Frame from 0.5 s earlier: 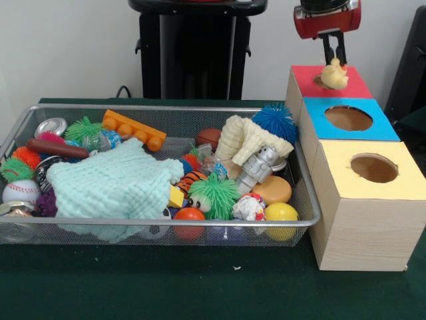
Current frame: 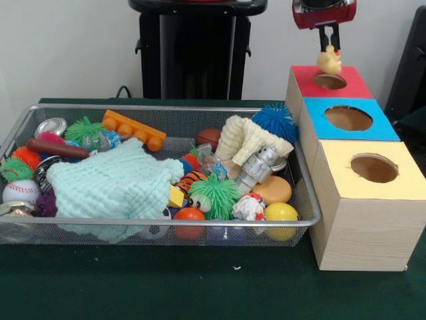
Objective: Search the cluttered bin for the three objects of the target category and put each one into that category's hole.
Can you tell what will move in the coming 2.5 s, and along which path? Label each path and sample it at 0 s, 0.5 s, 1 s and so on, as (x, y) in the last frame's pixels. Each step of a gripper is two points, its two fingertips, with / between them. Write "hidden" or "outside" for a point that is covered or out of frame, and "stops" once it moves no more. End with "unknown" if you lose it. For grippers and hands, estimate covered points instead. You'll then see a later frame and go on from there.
yellow rubber duck: (329, 61) (320, 44) hidden hidden hidden hidden
gripper: (325, 47)/(325, 47) (320, 36)/(313, 37) (327, 50)/(305, 53) (327, 53)/(305, 56) (317, 56)/(295, 58) (289, 73)/(267, 74)

